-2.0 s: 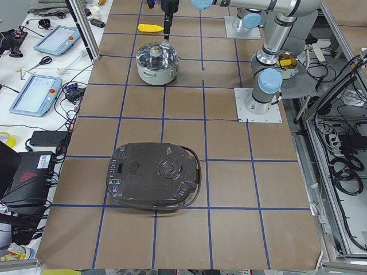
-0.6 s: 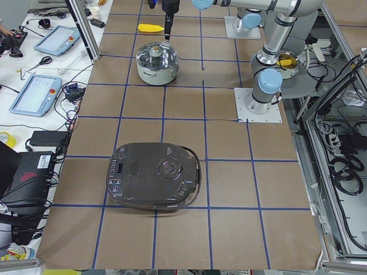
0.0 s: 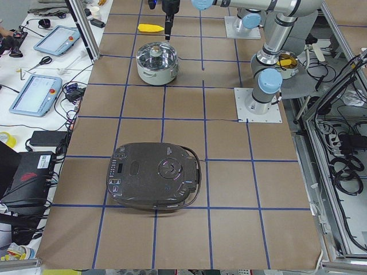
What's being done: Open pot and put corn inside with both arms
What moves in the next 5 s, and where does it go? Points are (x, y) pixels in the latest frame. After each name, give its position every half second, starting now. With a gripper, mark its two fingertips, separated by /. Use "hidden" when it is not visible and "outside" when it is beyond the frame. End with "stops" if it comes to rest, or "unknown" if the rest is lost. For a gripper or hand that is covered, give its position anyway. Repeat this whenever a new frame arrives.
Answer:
robot's left gripper: (167, 41)/(169, 30) (168, 40)/(169, 29) (169, 40)/(169, 29) (162, 40)/(161, 28) (156, 43)/(155, 32) (156, 50)/(156, 40) (156, 54)/(157, 44) (156, 55)/(156, 47) (154, 57)/(155, 50) stops
robot's right gripper: outside outside outside outside outside (179, 1)/outside outside (172, 0)/outside (172, 2)/outside (170, 4)/outside (162, 10)/(164, 2)

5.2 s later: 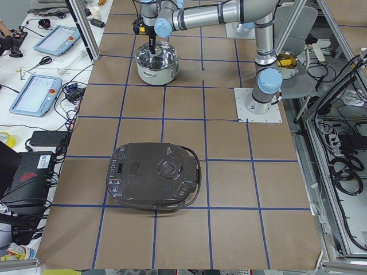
glass pot lid: (156, 54) (149, 56) (150, 74) (151, 94) (153, 114) (154, 118) stops
yellow corn cob: (150, 28) (150, 28) (150, 28) (150, 28) (150, 28) (150, 30) (149, 34) (149, 38) (152, 49) (155, 60) (157, 65)
robot's left gripper: (153, 55)/(154, 50) (148, 54)/(149, 48) (143, 83)/(143, 76) (147, 110)/(148, 103) (150, 117)/(151, 110) (151, 118)/(152, 112) (151, 119)/(153, 112) (150, 121)/(153, 108) (149, 116)/(152, 103) (151, 106)/(154, 93) (154, 95)/(156, 82)
robot's right gripper: (160, 13)/(161, 6) (153, 21)/(155, 13) (151, 30)/(154, 22) (150, 34)/(153, 27) (151, 33)/(152, 30) (147, 24)/(148, 21) (145, 23)/(146, 20) (150, 43)/(151, 40) (156, 56)/(156, 53) (156, 61)/(157, 55) (153, 51)/(155, 43)

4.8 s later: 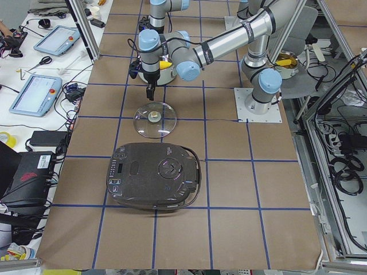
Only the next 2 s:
robot's left gripper: (152, 100)/(155, 87) (155, 84)/(157, 72) (159, 50)/(159, 39) (164, 34)/(166, 24) (162, 38)/(163, 27)
robot's right gripper: (155, 59)/(157, 51) (151, 36)/(154, 28) (159, 8)/(164, 1) (171, 1)/outside outside

